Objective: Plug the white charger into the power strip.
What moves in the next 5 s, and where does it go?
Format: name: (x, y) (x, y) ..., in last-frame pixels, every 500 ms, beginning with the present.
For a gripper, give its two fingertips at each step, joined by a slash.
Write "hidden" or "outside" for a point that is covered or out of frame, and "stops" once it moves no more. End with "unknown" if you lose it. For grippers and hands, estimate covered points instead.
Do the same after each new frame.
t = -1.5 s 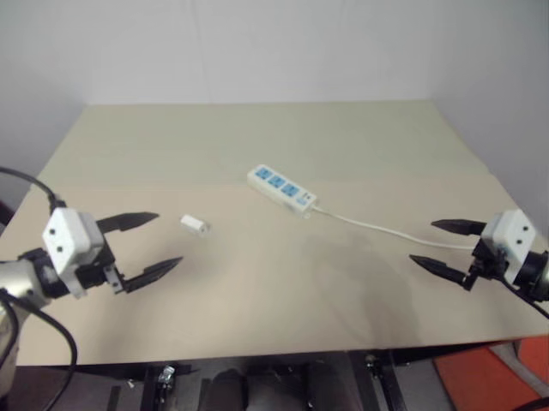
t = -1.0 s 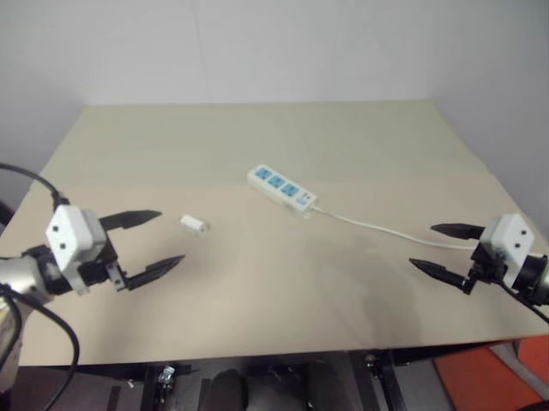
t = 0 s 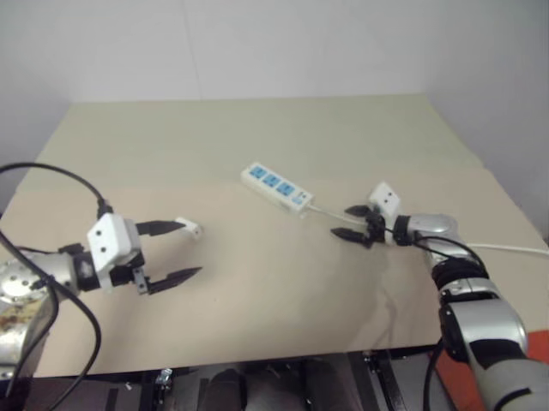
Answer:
white power strip with blue sockets: (277, 188) (286, 202) (295, 216) (303, 227) (303, 227) (303, 227) (300, 227) (299, 228) (297, 229) (277, 255) (252, 280)
left gripper: (186, 225)/(203, 267) (189, 227)/(204, 269) (191, 228)/(205, 271) (193, 229)/(206, 271) (195, 223)/(209, 264) (195, 224)/(210, 263) (196, 222)/(212, 261) (196, 221)/(213, 260) (196, 220)/(213, 259) (194, 215)/(207, 258) (197, 204)/(185, 243)
right gripper: (344, 211)/(330, 229) (353, 226)/(339, 245) (362, 241)/(348, 261) (371, 248)/(351, 271) (350, 234)/(327, 254) (333, 229)/(311, 249) (327, 230)/(303, 247) (325, 231)/(300, 248) (323, 231)/(301, 247) (307, 245)/(296, 274) (280, 260)/(278, 295)

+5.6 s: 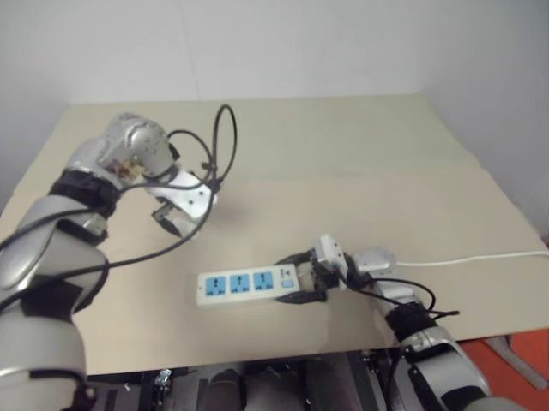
white charger: (183, 229) (183, 229) (183, 229) (185, 227) (213, 226) (246, 225) (259, 248) (265, 262) (268, 269) (266, 273) (264, 277)
left gripper: (202, 214)/(182, 238) (197, 216)/(180, 243) (196, 215)/(180, 247) (192, 219)/(184, 239) (222, 218)/(216, 235) (259, 216)/(256, 234) (272, 238)/(272, 255) (277, 253)/(277, 269) (280, 260)/(280, 275) (279, 265)/(278, 279) (277, 268)/(276, 283)

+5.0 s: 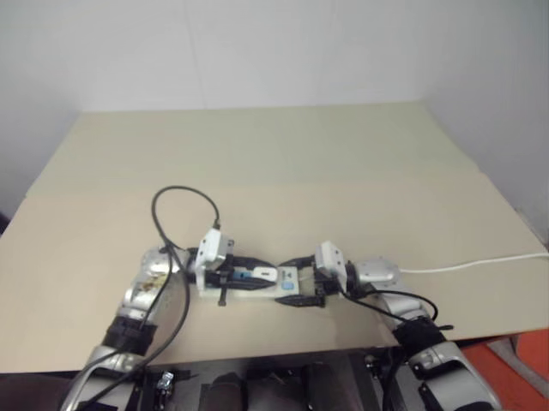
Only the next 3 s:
left gripper: (277, 268)/(276, 283) (275, 270)/(275, 286) (270, 267)/(270, 292) (254, 265)/(253, 305) (228, 270)/(228, 310) (197, 266)/(200, 307) (165, 263)/(173, 303)
right gripper: (278, 265)/(274, 300) (278, 267)/(274, 301) (278, 269)/(273, 303) (277, 270)/(273, 305) (290, 270)/(287, 307) (322, 270)/(320, 309) (353, 271)/(353, 311)

